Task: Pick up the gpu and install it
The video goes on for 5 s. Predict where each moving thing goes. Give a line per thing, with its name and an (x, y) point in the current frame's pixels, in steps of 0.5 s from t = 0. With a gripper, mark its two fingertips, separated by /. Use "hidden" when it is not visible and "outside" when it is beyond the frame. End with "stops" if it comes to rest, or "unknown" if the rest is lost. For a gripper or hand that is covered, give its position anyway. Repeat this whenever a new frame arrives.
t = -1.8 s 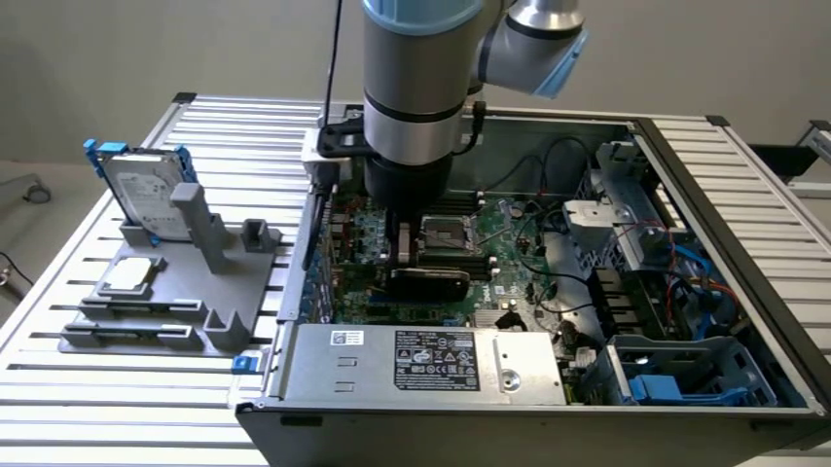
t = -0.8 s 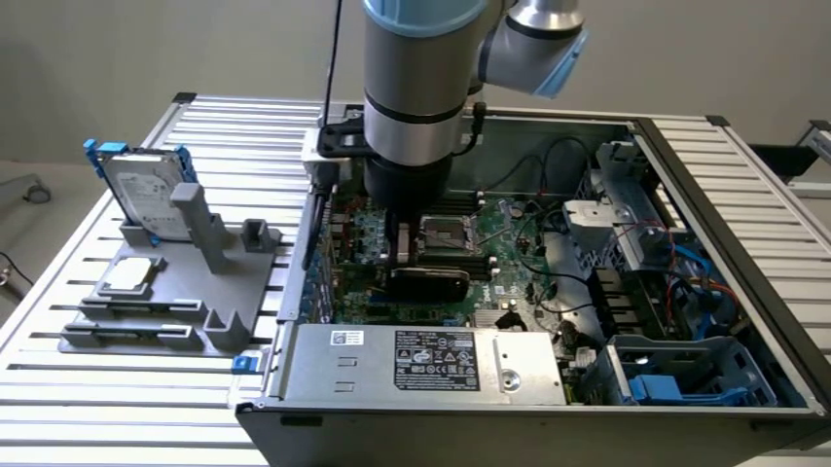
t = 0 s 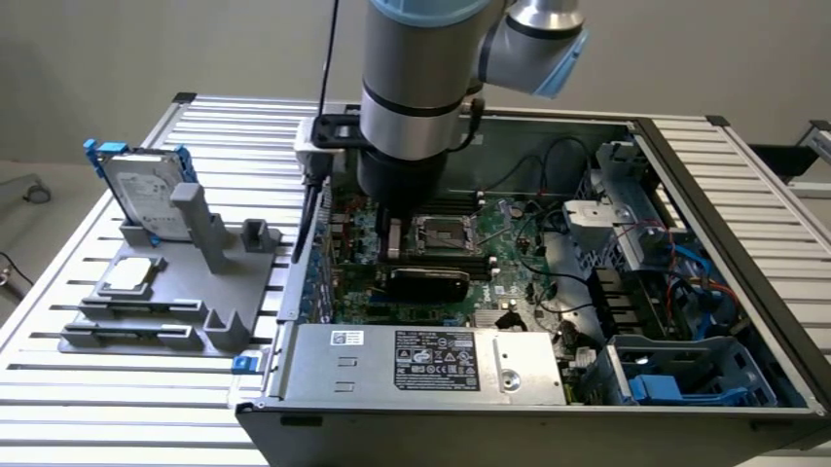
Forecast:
gripper: (388, 257)/(388, 257) (377, 256)/(377, 257) (374, 258)/(374, 258) (372, 258)/(372, 258) (371, 256)/(371, 256) (364, 255)/(364, 256) (357, 255)/(357, 256) (350, 256)/(350, 256) (346, 255)/(346, 255) stops

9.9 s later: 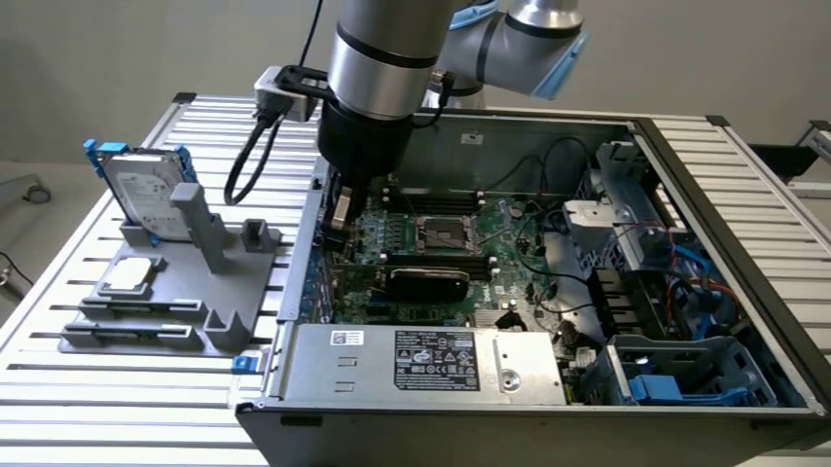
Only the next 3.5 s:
gripper: (336, 247)/(336, 248) (336, 249)/(336, 249) (337, 249)/(337, 250) (341, 248)/(341, 248) (347, 247)/(347, 248) (361, 249)/(361, 249) (378, 250)/(377, 250) (392, 250)/(392, 251)

